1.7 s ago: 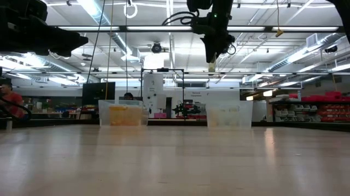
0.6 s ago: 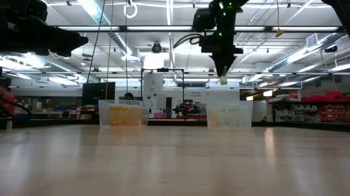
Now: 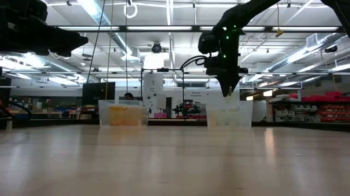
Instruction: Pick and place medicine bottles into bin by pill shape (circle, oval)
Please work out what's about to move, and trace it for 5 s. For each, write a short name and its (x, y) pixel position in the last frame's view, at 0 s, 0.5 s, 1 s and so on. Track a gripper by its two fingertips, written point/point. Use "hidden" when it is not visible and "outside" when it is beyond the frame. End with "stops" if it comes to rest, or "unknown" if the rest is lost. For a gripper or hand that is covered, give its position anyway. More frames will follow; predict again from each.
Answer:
pale translucent medicine bottle: (229, 96) (231, 107) (233, 113) (233, 116) stops
robot's right gripper: (225, 95)/(229, 95) (227, 107)/(231, 106) (228, 115)/(233, 114) (228, 116)/(232, 115) (227, 116)/(233, 115) (226, 116)/(234, 115) (222, 108)/(232, 108) (210, 93)/(221, 93) (200, 69)/(210, 71) (199, 34)/(208, 39) outside

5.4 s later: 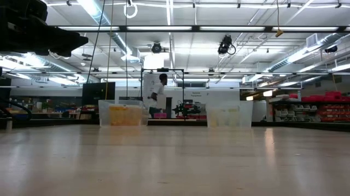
robot's right gripper: outside outside outside outside outside outside outside outside/(266, 5) outside/(265, 14) (277, 13)/(263, 25) (277, 28)/(263, 38)

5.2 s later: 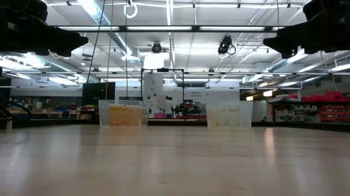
robot's left gripper: (89, 42)/(82, 38) (89, 42)/(82, 39) (89, 42)/(82, 39) (89, 42)/(82, 38) (88, 44)/(81, 35) (86, 42)/(78, 36) (86, 41)/(78, 37) (85, 40)/(77, 35) (86, 37)/(77, 31) stops
robot's right gripper: (276, 34)/(262, 43) (276, 45)/(263, 53) (276, 45)/(263, 54) (276, 45)/(263, 54) (276, 44)/(263, 56) (272, 38)/(261, 52) (270, 43)/(261, 56) stops

